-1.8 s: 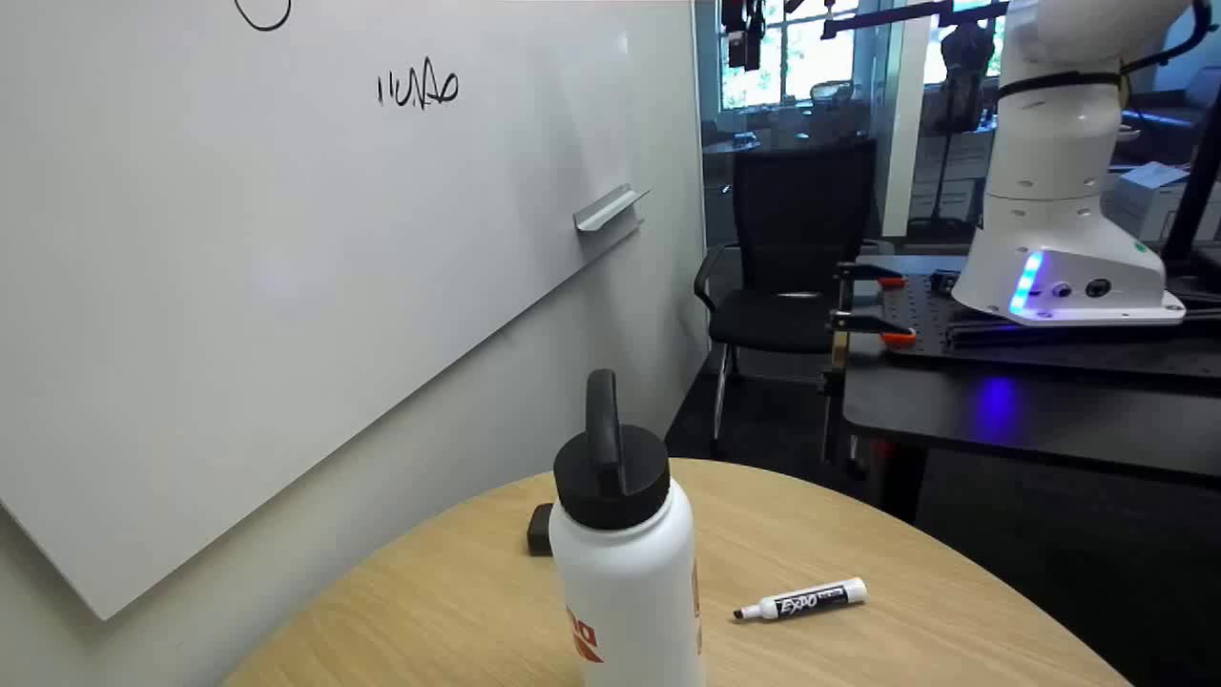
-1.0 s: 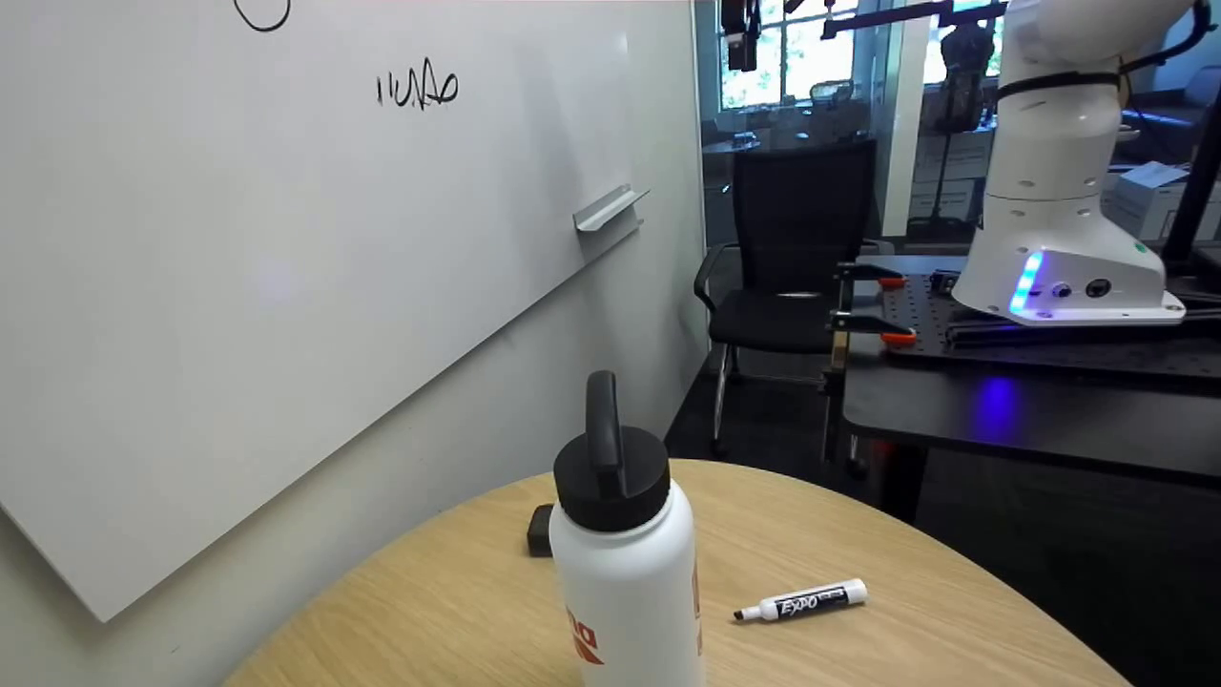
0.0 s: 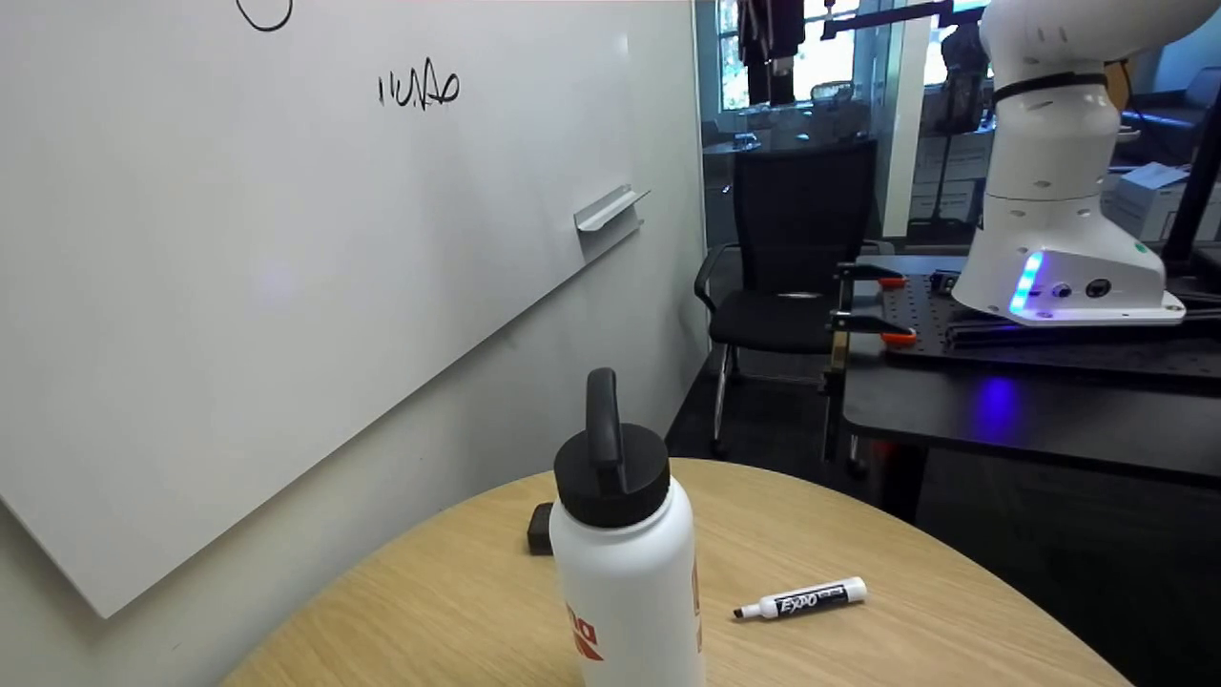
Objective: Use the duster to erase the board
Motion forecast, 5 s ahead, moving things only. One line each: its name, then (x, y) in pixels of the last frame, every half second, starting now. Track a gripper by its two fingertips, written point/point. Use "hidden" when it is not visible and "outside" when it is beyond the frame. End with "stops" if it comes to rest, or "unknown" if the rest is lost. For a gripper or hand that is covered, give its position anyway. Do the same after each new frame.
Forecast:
gripper: (755, 106)/(777, 106) (731, 143)/(748, 144) (686, 284)/(690, 307) (649, 356)/(645, 390) (644, 367)/(640, 406) (630, 420)/(620, 475) (617, 463)/(604, 523) (598, 483)/(581, 543) (593, 488)/(574, 549) (590, 497)/(574, 556) (584, 517)/(575, 551)

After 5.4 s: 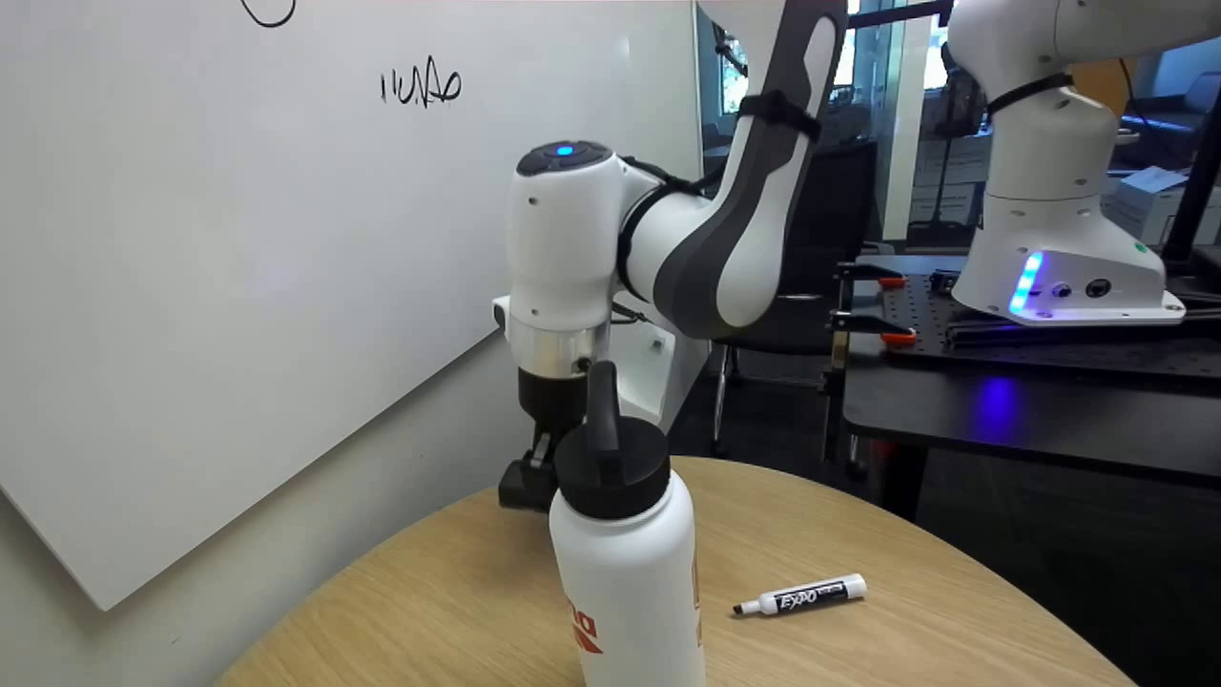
black duster: (559, 494) (507, 342) (462, 211) (459, 186) (451, 113) (450, 71) (429, 67) (415, 61) (408, 67) (408, 84) (395, 76)
gripper: (561, 474)/(549, 506) (524, 329)/(503, 351) (472, 198)/(443, 212) (470, 192)/(438, 203) (471, 102)/(433, 96) (476, 78)/(437, 67) (437, 65)/(399, 54) (434, 62)/(396, 51) (429, 74)/(388, 58) (432, 88)/(392, 71) (424, 85)/(384, 62)

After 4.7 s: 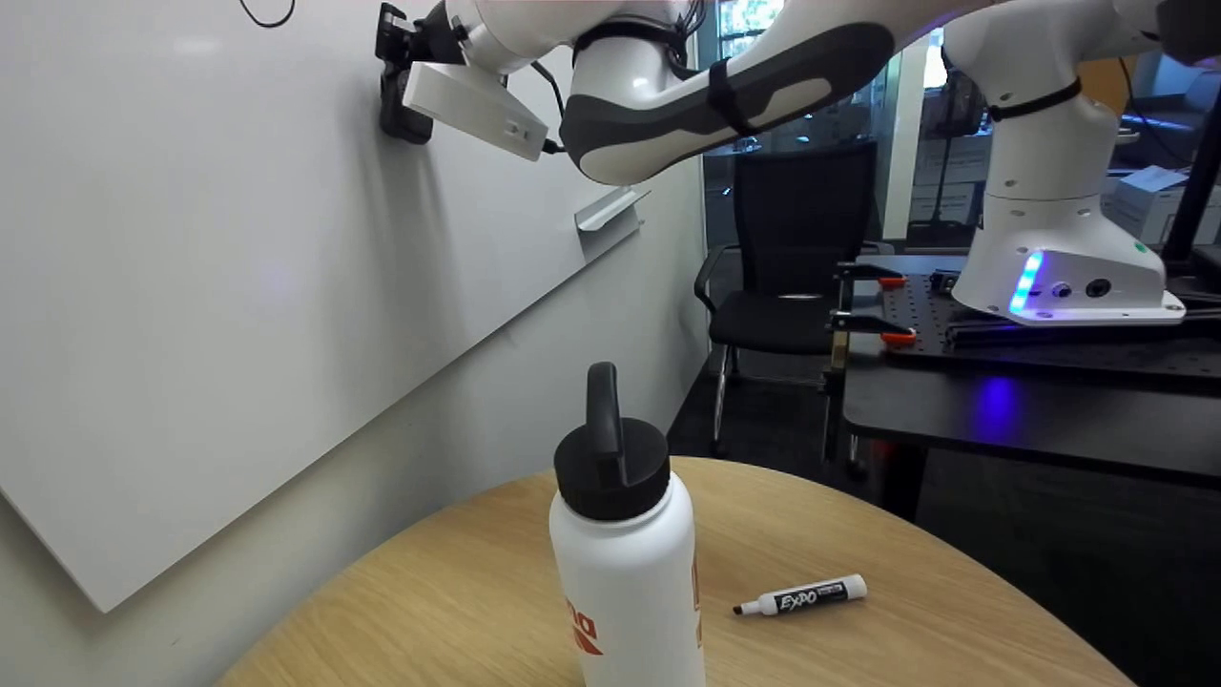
black duster: (406, 86) (391, 73) (395, 73) (421, 92) (461, 113) (482, 118) (465, 99) (424, 72) (497, 107) (544, 183) (602, 259)
gripper: (431, 89)/(391, 70) (415, 75)/(375, 50) (415, 71)/(374, 46) (444, 97)/(407, 77) (482, 122)/(448, 106) (504, 125)/(472, 110) (485, 110)/(452, 92) (439, 78)/(400, 56) (516, 116)/(479, 111) (551, 171)/(519, 176) (551, 176)/(521, 182)

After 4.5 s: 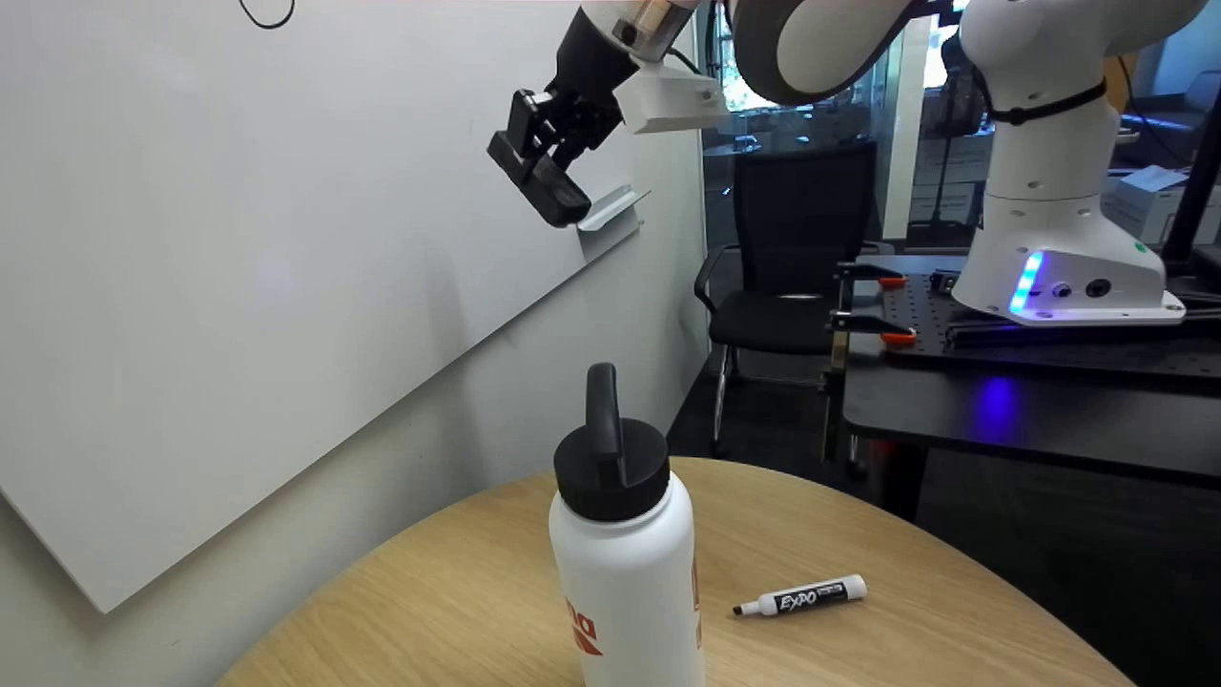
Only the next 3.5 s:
black duster: (540, 177) (598, 254) (657, 331) (712, 406) (726, 455) (739, 494) stops
gripper: (550, 170)/(519, 175) (551, 175)/(520, 181) (609, 274)/(586, 291) (710, 392)/(702, 418) (741, 440)/(732, 469) (720, 466)/(706, 505) (690, 420)/(669, 467) (675, 329)/(664, 365)

